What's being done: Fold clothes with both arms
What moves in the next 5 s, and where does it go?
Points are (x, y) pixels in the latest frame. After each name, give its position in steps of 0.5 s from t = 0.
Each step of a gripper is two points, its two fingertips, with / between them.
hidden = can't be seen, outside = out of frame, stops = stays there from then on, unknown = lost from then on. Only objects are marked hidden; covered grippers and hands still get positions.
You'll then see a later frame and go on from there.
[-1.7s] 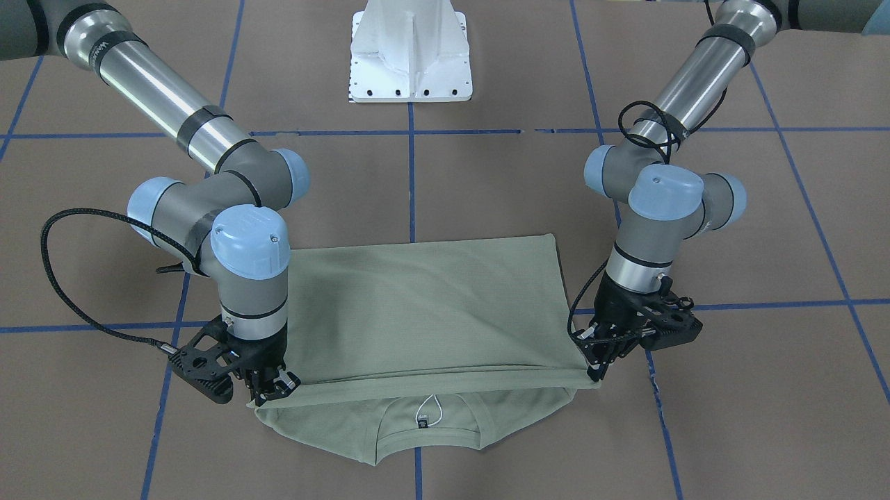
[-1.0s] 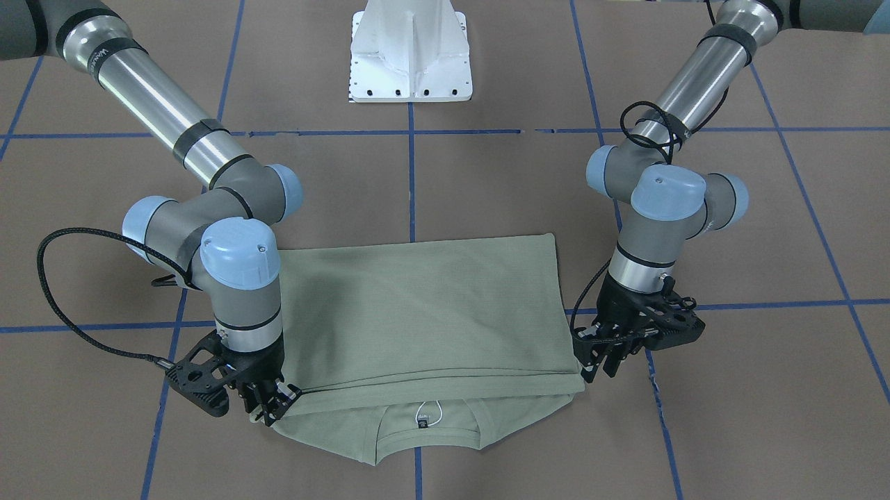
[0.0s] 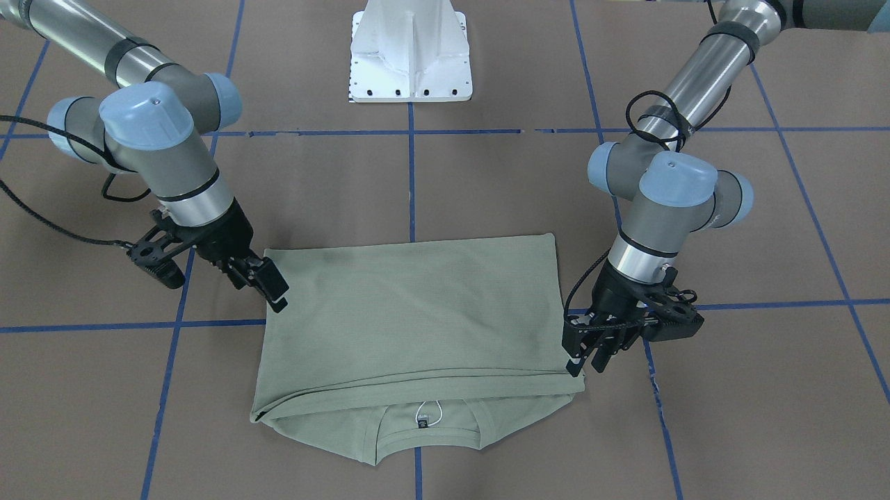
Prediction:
green T-shirt: (417, 340) (417, 340) (417, 340) (417, 340) (417, 340) (411, 334) (399, 323) (387, 312) (373, 284) (357, 238) (340, 191)
robot's left gripper: (595, 371)/(572, 374) (599, 369)/(576, 373) (601, 369)/(577, 372) (601, 369)/(578, 372) (601, 369)/(578, 372) (601, 369)/(578, 372) (601, 369)/(578, 372) (595, 363)/(571, 366) (569, 321)/(546, 320) (542, 264)/(512, 258) (526, 211)/(491, 203)
robot's right gripper: (282, 305)/(247, 284) (288, 279)/(257, 257) (300, 268)/(270, 246) (295, 269)/(272, 252) (287, 271)/(265, 253) (282, 270)/(261, 254) (272, 259)/(271, 258) (255, 217)/(254, 216) (272, 138)/(271, 137) (287, 58)/(286, 57) (287, 30)/(276, 25)

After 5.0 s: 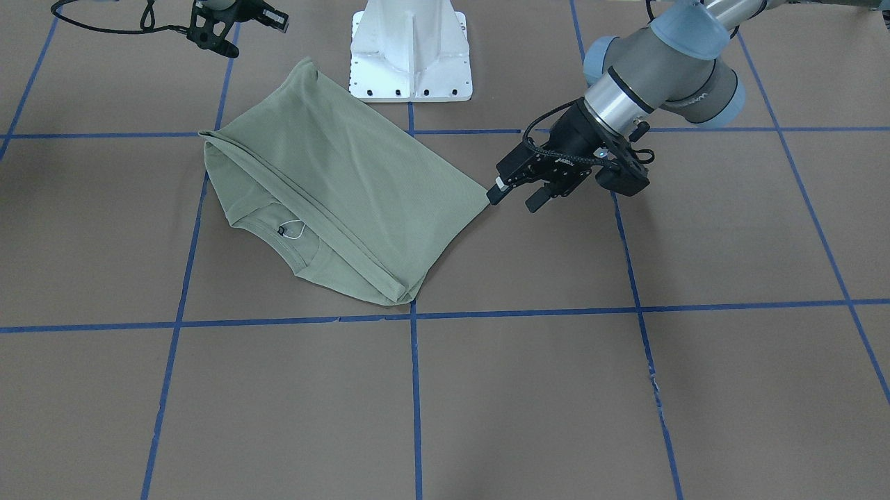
green T-shirt: (339, 189) (339, 189) (339, 189) (339, 189) (339, 189) (346, 197) (372, 231) (399, 264) (415, 284) stops
robot's left gripper: (526, 210)/(491, 202) (513, 190)/(480, 190) (499, 177)/(466, 186) (496, 180)/(467, 189) (500, 194)/(477, 202) (493, 201)/(487, 204) (506, 230)/(505, 231) (538, 354)/(536, 355) (521, 408)/(518, 409) (534, 369)/(505, 374) (554, 307)/(527, 307)
robot's right gripper: (287, 30)/(275, 24) (285, 65)/(253, 48) (264, 121)/(235, 102) (259, 152)/(232, 132) (261, 156)/(234, 136) (263, 157)/(235, 137) (265, 157)/(237, 137) (267, 157)/(239, 137) (270, 156)/(242, 137) (292, 158)/(261, 142) (336, 153)/(296, 151)

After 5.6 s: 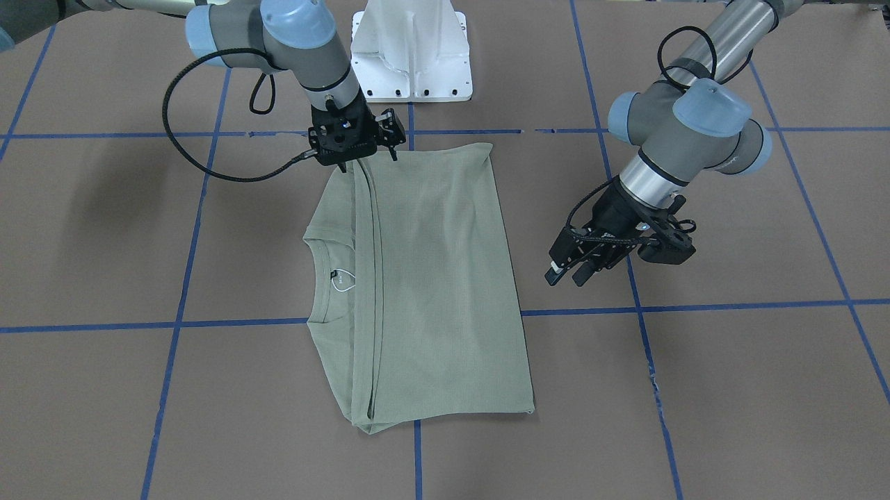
robot's right gripper: (394, 159)/(348, 171) (390, 166)/(346, 180) (383, 164)/(340, 177) (374, 169)/(331, 181) (339, 180)/(295, 192) (319, 164)/(274, 176) (364, 164)/(317, 165) (378, 199)/(331, 199) (374, 232)/(327, 233) (340, 252)/(292, 255) (308, 245)/(256, 251)

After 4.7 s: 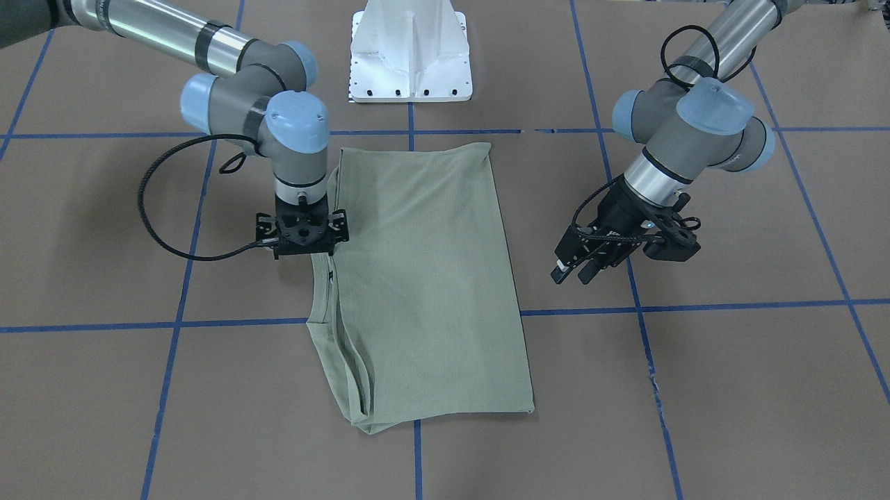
robot's left gripper: (580, 282)/(554, 280) (578, 280)/(553, 278) (574, 275)/(549, 273) (571, 273)/(545, 270) (567, 270)/(542, 266) (567, 269)/(542, 265) (568, 269)/(542, 265) (569, 269)/(543, 265) (570, 269)/(545, 266) (570, 265)/(545, 260) (546, 236)/(523, 233)
robot's right gripper: (308, 250)/(258, 254) (324, 247)/(272, 251) (358, 227)/(311, 218) (360, 195)/(325, 178) (353, 182)/(323, 164) (353, 175)/(326, 159) (357, 170)/(332, 154) (352, 169)/(338, 160) (345, 167)/(344, 166) (343, 165)/(341, 164) (334, 155)/(332, 154)

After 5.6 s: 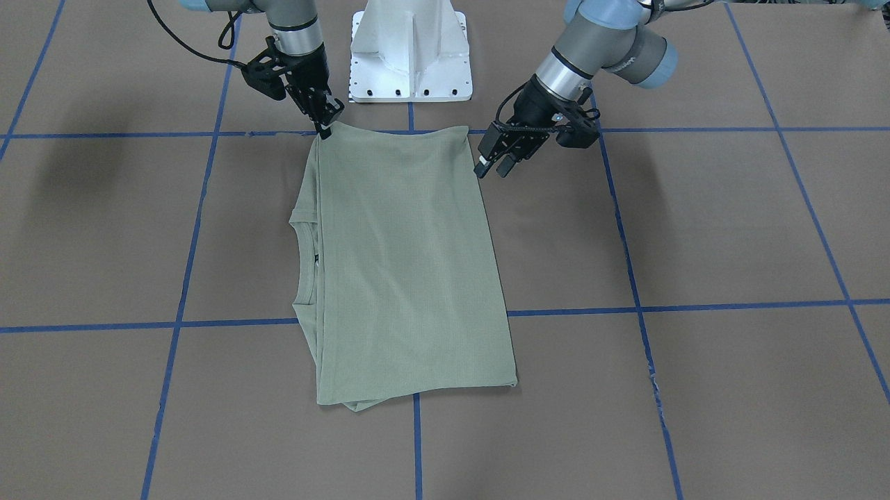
green T-shirt: (402, 268) (402, 268) (402, 268) (402, 268) (402, 268) (402, 268) (402, 268) (402, 268) (401, 261) (399, 246) (396, 230)
robot's left gripper: (499, 177)/(478, 177) (485, 144)/(463, 148) (479, 134)/(459, 138) (474, 128)/(458, 131) (463, 127)/(458, 128) (460, 128)/(460, 128) (462, 125)/(456, 126) (469, 131)/(456, 134) (465, 134)/(457, 136) (458, 122)/(457, 122) (469, 101)/(468, 101)
robot's right gripper: (326, 138)/(325, 138) (326, 137)/(325, 137) (326, 137)/(325, 137) (327, 137)/(326, 136) (327, 137)/(326, 136) (327, 137)/(326, 136) (327, 136)/(326, 135) (327, 136)/(326, 135) (327, 136)/(326, 135) (329, 133)/(327, 132) (334, 107)/(333, 107)

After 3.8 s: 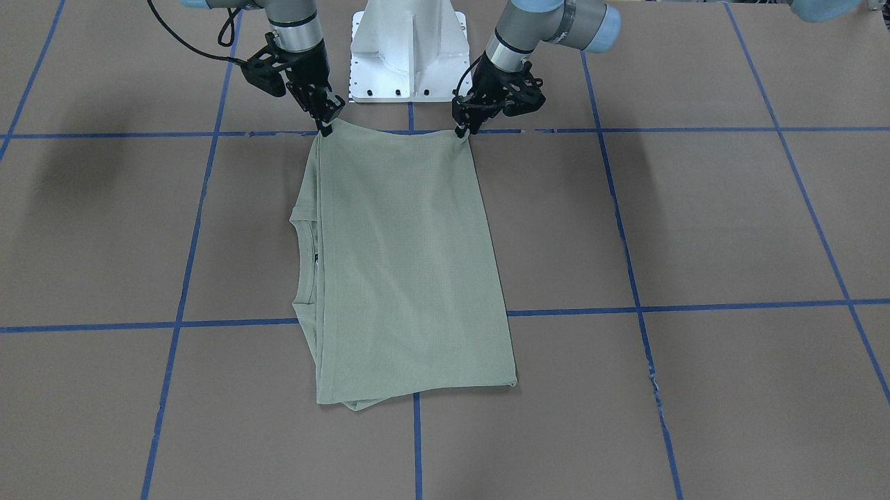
green T-shirt: (402, 268) (400, 253) (397, 237) (395, 222) (394, 234) (394, 248) (394, 262) (394, 266) stops
robot's left gripper: (470, 134)/(457, 137) (460, 132)/(459, 132) (462, 107)/(461, 107) (471, 86)/(470, 86) (466, 86)/(464, 86) (484, 179)/(482, 179) (488, 233)/(487, 233) (490, 250)/(488, 250) (494, 265)/(492, 265) (491, 288)/(489, 288) (508, 307)/(505, 307)
robot's right gripper: (327, 136)/(326, 135) (328, 135)/(326, 135) (332, 124)/(330, 123) (333, 86)/(332, 85) (322, 84)/(321, 84) (318, 158)/(317, 157) (316, 216)/(314, 215) (323, 254)/(321, 253) (321, 272)/(319, 271) (327, 283)/(326, 282) (321, 303)/(317, 301)

